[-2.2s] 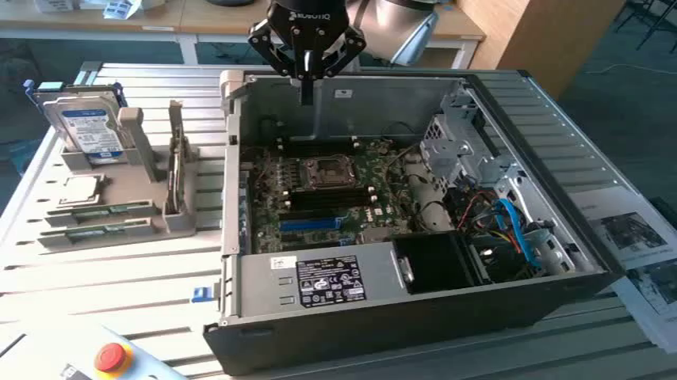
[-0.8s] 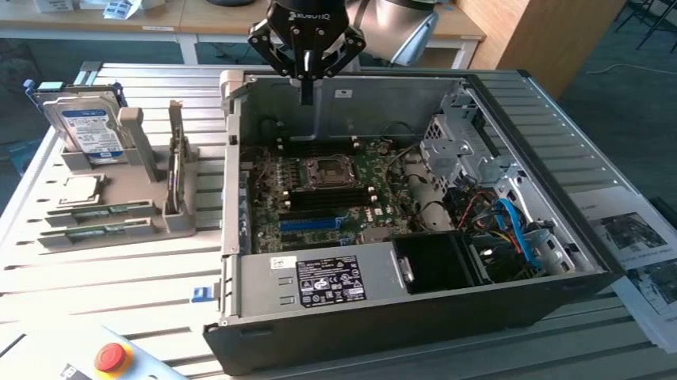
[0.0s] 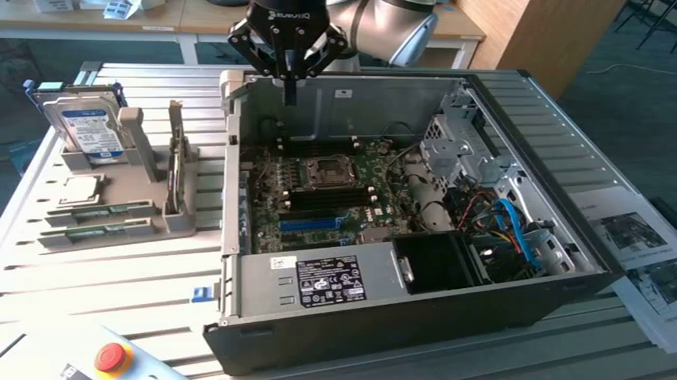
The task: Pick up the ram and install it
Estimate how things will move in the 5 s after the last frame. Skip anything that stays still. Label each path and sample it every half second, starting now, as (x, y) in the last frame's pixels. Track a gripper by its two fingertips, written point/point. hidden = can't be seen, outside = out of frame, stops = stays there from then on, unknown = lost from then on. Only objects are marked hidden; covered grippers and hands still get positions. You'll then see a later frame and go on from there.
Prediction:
gripper: (290, 102)/(290, 102) (277, 102)/(276, 102) (259, 103)/(259, 103) (241, 103)/(240, 103) (222, 103)/(221, 103) (202, 104)/(202, 104) (180, 104)/(180, 104) (153, 104)/(153, 104) (132, 104)/(132, 104) (111, 105)/(111, 105) (94, 105)/(94, 105)

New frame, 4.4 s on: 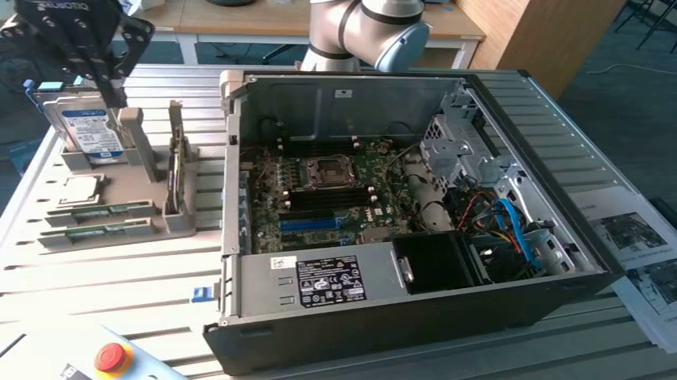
gripper: (115, 105)/(115, 105) (97, 105)/(96, 105) (92, 105)/(92, 105) (84, 105)/(84, 105) (66, 106)/(66, 106) (63, 106)/(63, 106) (63, 106)/(63, 106) (63, 105)/(63, 105) (64, 103)/(63, 103) (65, 100)/(64, 100) (66, 97)/(66, 97)

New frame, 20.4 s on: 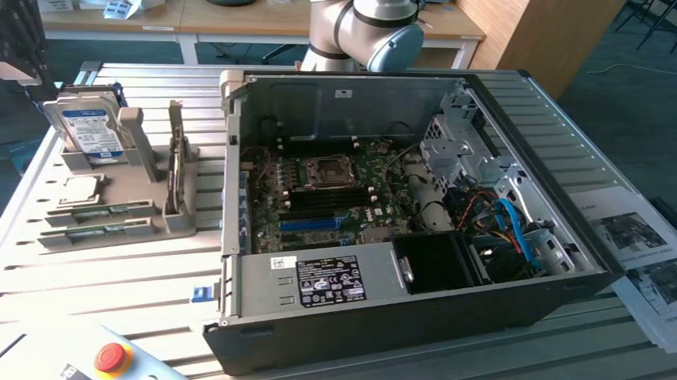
gripper: (47, 99)/(47, 99) (47, 99)/(47, 99) (47, 99)/(47, 99) (47, 99)/(47, 99) (47, 99)/(47, 99) (49, 101)/(49, 101) (52, 107)/(52, 108) (56, 113)/(56, 113) (59, 119)/(59, 119) (63, 125)/(63, 125) (66, 131)/(66, 131)

